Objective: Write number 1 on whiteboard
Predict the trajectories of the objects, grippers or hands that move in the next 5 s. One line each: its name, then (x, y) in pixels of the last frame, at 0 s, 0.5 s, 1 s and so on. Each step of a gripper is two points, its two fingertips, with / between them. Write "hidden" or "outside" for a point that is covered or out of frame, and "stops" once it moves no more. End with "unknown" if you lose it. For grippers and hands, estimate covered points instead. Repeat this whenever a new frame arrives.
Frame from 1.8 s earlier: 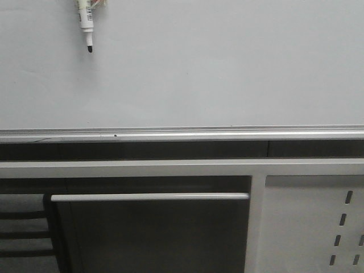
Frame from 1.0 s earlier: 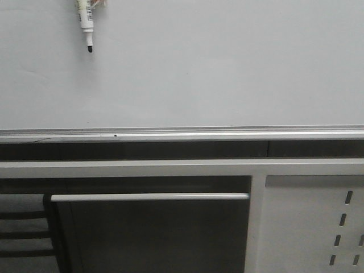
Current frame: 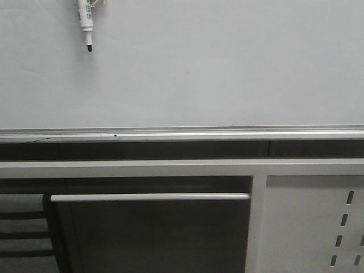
white marker with red magnet: (87, 19) (87, 19) (87, 19) (87, 19) (96, 20) (139, 26) (182, 31) (216, 46) (217, 48) (216, 49) (222, 29)

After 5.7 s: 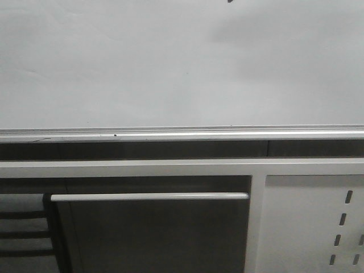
white marker with red magnet: (230, 1) (212, 4) (223, 17) (227, 29) (207, 25) (169, 29) (149, 33) (112, 27) (81, 23) (63, 20) (120, 29)
black robot gripper: outside outside outside outside outside (150, 3)/(144, 1) (177, 12)/(164, 8) outside outside outside (167, 9)/(155, 6)

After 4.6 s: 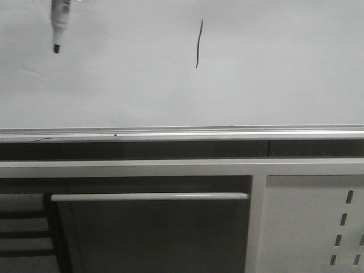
white marker with red magnet: (60, 20) (135, 31) (135, 30) (136, 30) (130, 31) (125, 32) (129, 32) (136, 32) (139, 29) (139, 29) (114, 24)
black robot gripper: outside (167, 9)/(155, 6) (167, 9)/(155, 5) (168, 9)/(156, 5) (171, 8)/(158, 5) (173, 7)/(159, 5) (170, 7)/(157, 4) (167, 6)/(155, 4) (164, 7)/(153, 4) (159, 6)/(150, 3) outside

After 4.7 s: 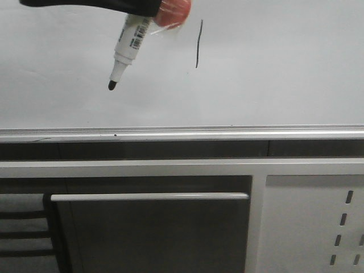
white marker with red magnet: (139, 29) (98, 21) (55, 13) (72, 16) (78, 17) (81, 18) stops

